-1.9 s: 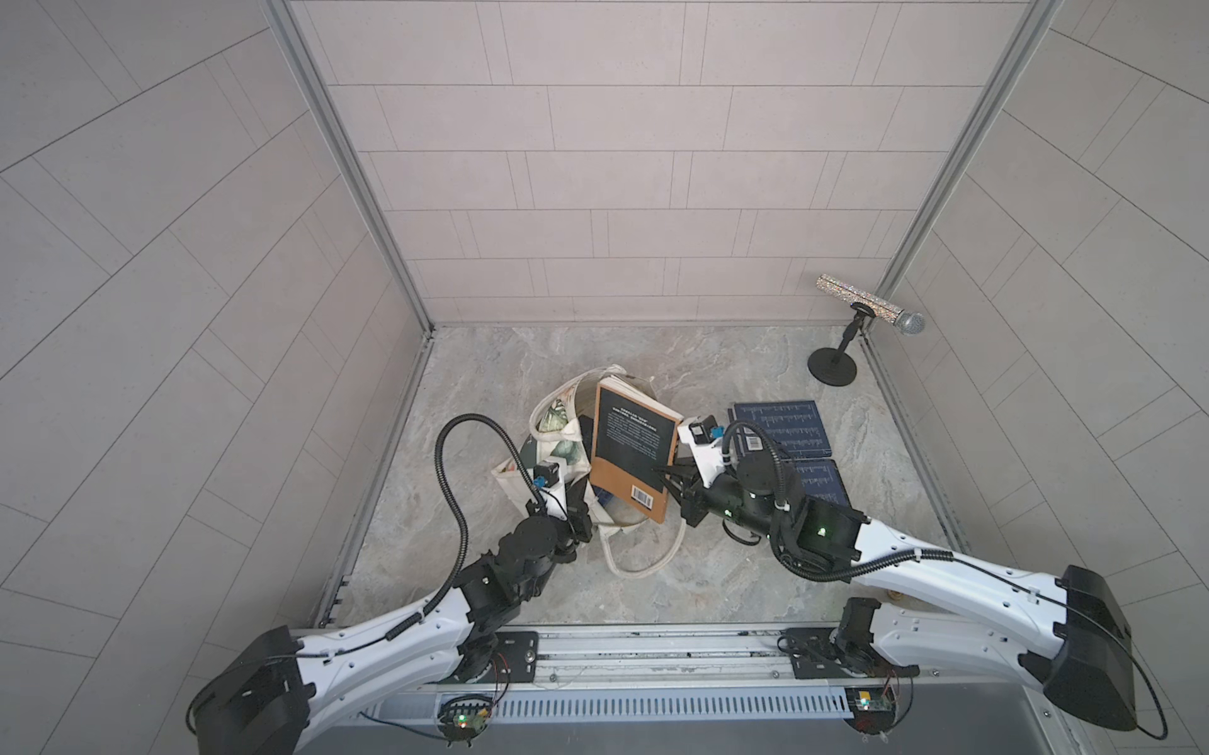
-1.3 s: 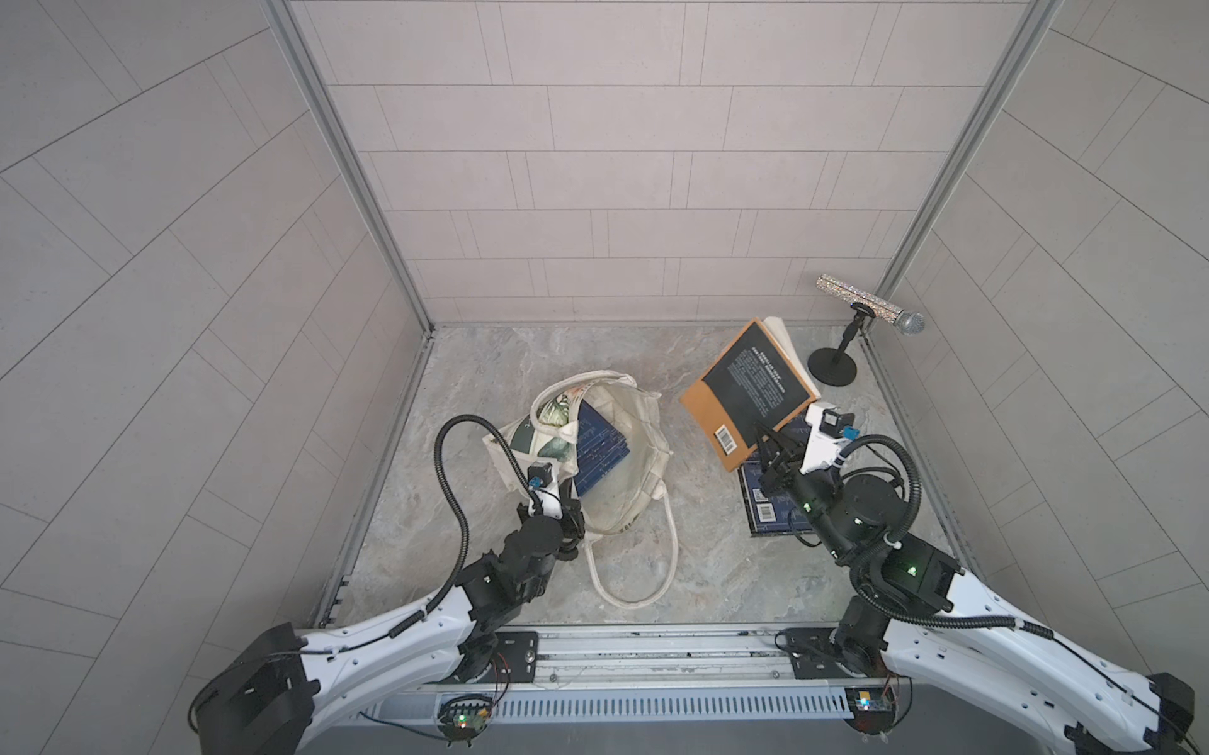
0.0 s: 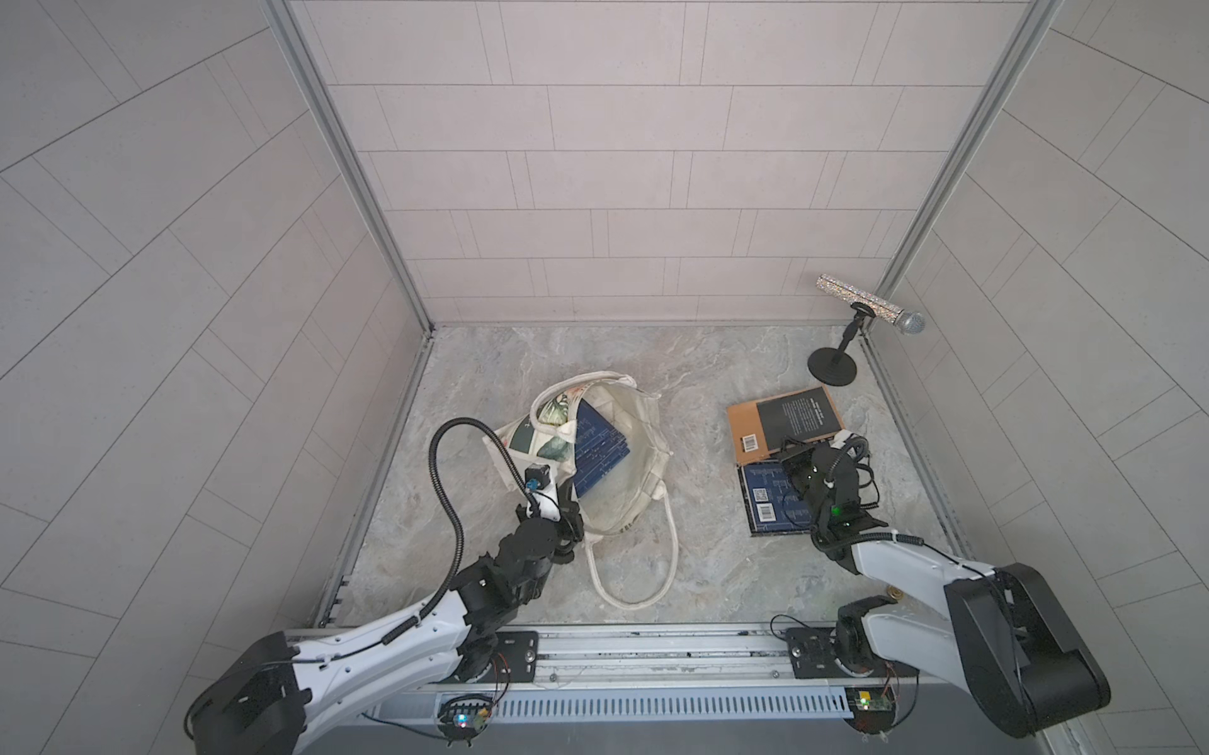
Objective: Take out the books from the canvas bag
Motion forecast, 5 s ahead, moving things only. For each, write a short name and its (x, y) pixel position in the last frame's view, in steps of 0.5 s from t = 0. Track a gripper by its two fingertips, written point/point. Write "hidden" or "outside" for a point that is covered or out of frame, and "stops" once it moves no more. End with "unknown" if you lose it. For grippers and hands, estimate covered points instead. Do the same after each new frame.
left gripper: (565, 483)/(574, 479) (566, 483)/(576, 479) (567, 483)/(576, 479) (568, 483)/(578, 479) (570, 484)/(579, 480) (571, 485)/(581, 481) (578, 487)/(587, 484) (571, 490)/(581, 486) (556, 494)/(566, 490) (557, 503)/(567, 498) (558, 508)/(570, 503)
right gripper: (780, 445)/(778, 457) (780, 445)/(778, 458) (782, 445)/(778, 460) (785, 442)/(781, 462) (766, 439)/(766, 462) (742, 436)/(745, 462) (708, 443)/(719, 476) (674, 465)/(696, 503) (638, 485)/(661, 524) (593, 486)/(608, 522) (570, 483)/(578, 515)

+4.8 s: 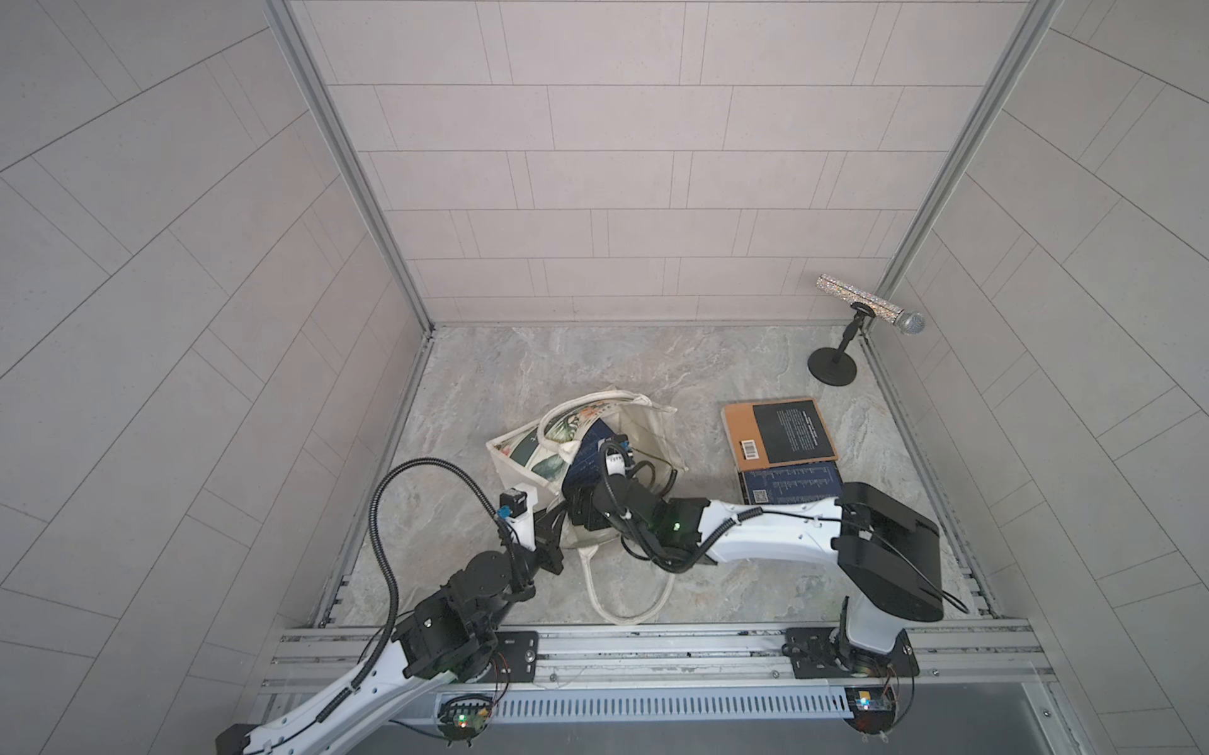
blue book: (587, 455) (584, 456) (581, 457) (578, 459) (584, 460) (589, 461) (595, 462) (613, 465) (631, 468) (675, 453) (773, 437)
right gripper: (567, 487)/(576, 521) (575, 476)/(582, 506) (583, 466)/(587, 492) (591, 455)/(593, 478) (601, 452)/(603, 472) (611, 449)/(613, 466) (622, 445)/(623, 461) (629, 445)/(634, 460) (637, 445)/(644, 459) (690, 436)/(698, 450) (797, 432)/(797, 449)

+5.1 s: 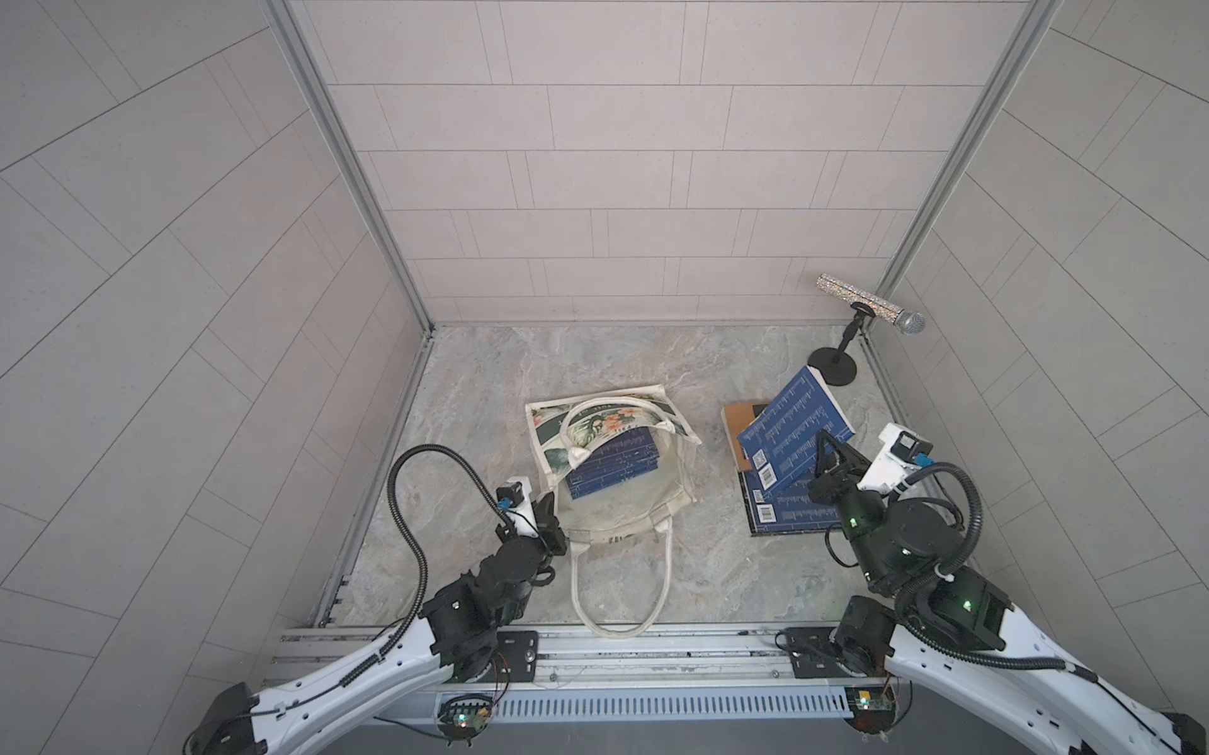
blue book: (795, 434) (795, 456) (795, 477) (795, 495) stops
right gripper: (820, 432)/(818, 449) (822, 456)/(819, 471) (824, 479)/(819, 494) (826, 500)/(818, 512) (821, 502)/(809, 516) (813, 493)/(799, 512) (778, 475)/(772, 505) (679, 491)/(681, 533) (610, 502)/(616, 547) (596, 495)/(600, 535) (597, 481)/(599, 514)

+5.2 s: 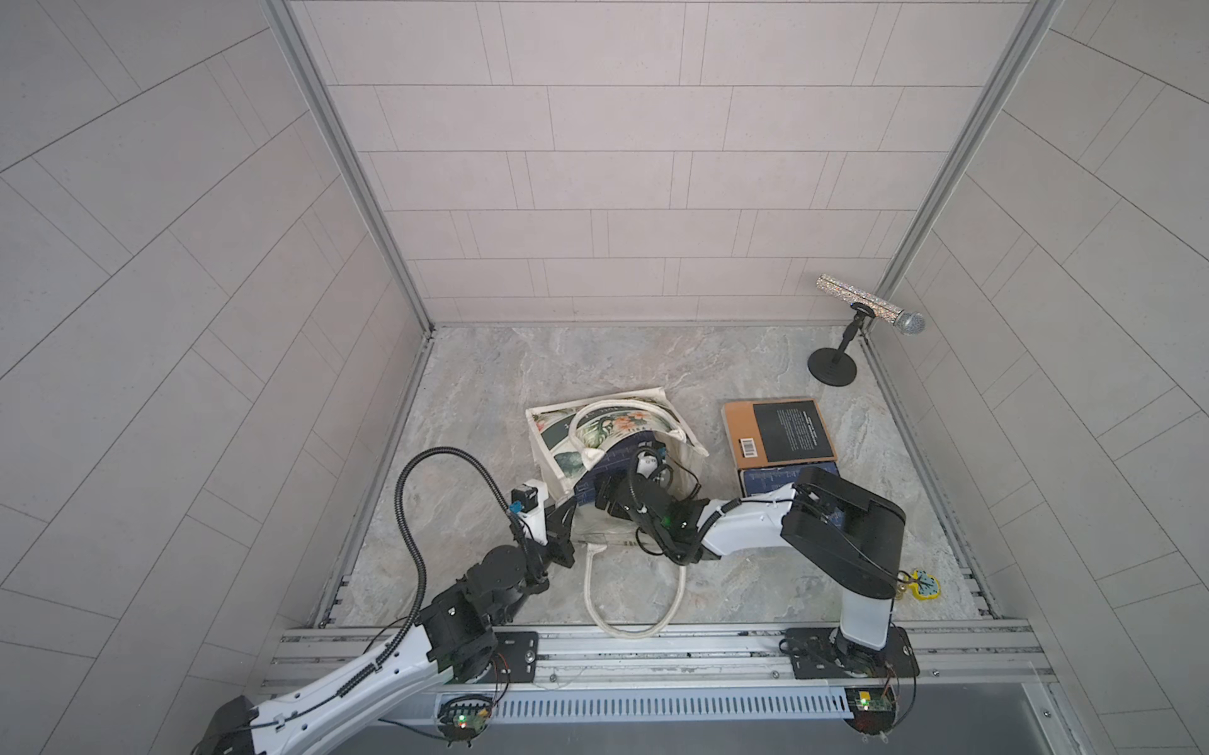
floral canvas tote bag: (612, 466) (604, 464) (597, 461) (590, 458) (584, 456) (581, 455) (578, 454) (582, 456) (597, 462) stops
right gripper: (597, 476)/(599, 506) (602, 468)/(601, 492) (602, 459)/(600, 481) (599, 449)/(596, 471) (597, 444)/(594, 464) (599, 444)/(595, 464) (600, 445)/(596, 464) (605, 448)/(603, 465) (617, 456)/(618, 470) (630, 471)/(634, 488) (630, 484)/(635, 499)

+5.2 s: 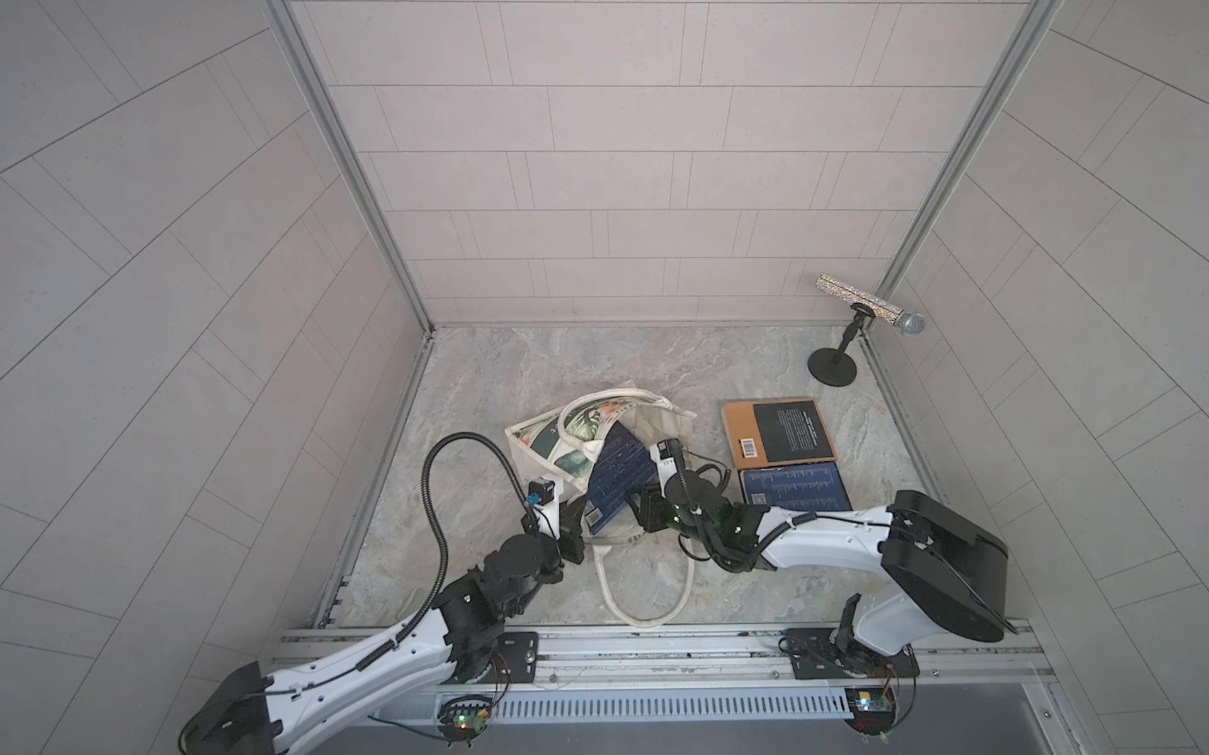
blue book: (616, 476) (617, 478) (625, 476) (659, 460) (693, 444) (725, 439) (752, 451) (779, 463) (789, 468) stops
right gripper: (629, 491)/(635, 504) (626, 489)/(632, 502) (631, 485)/(636, 498) (667, 473)/(673, 487) (704, 462)/(709, 476) (735, 459)/(739, 474) (759, 470)/(760, 485) (784, 481)/(781, 496) (793, 485)/(790, 501) stops

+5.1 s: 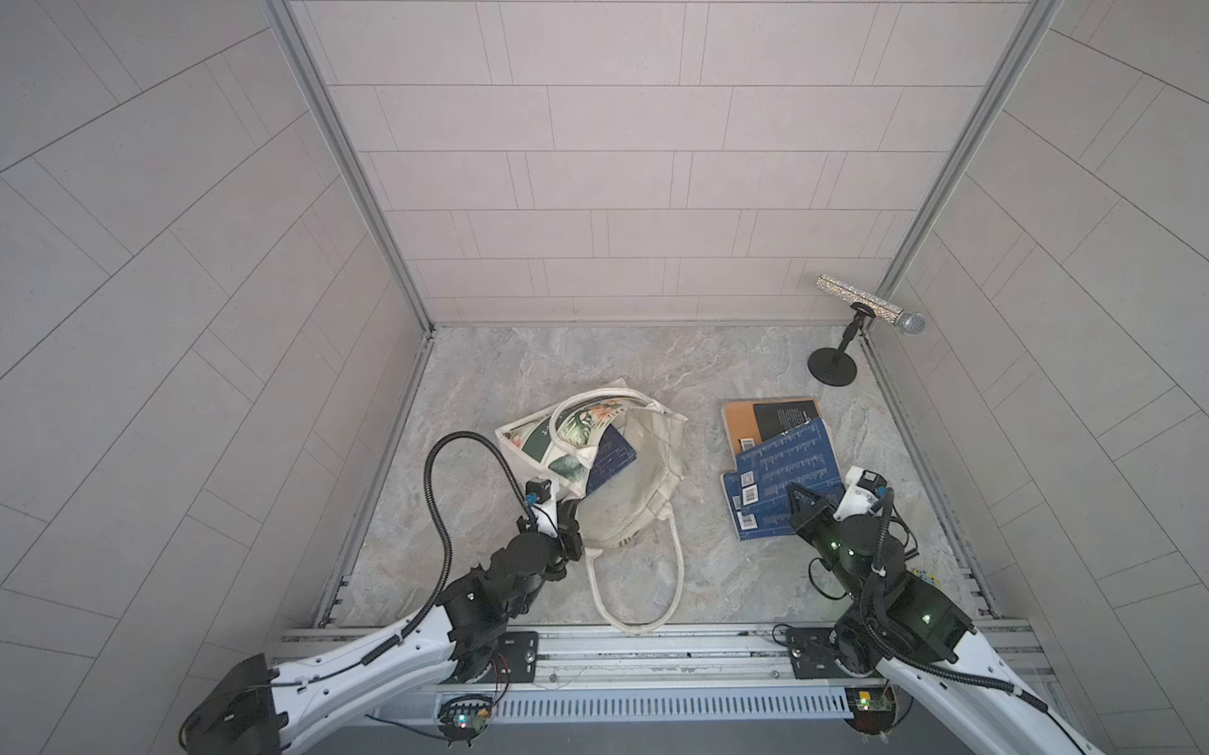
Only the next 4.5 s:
blue book: (788, 468) (789, 480) (791, 491) stops
right gripper: (790, 485)/(790, 502) (787, 486)/(785, 508) (784, 487)/(781, 514) (734, 491)/(735, 526) (630, 492)/(640, 536) (597, 488)/(603, 525) (597, 479)/(600, 511) (597, 471)/(596, 496) (602, 466)/(600, 489) (608, 464)/(606, 487)

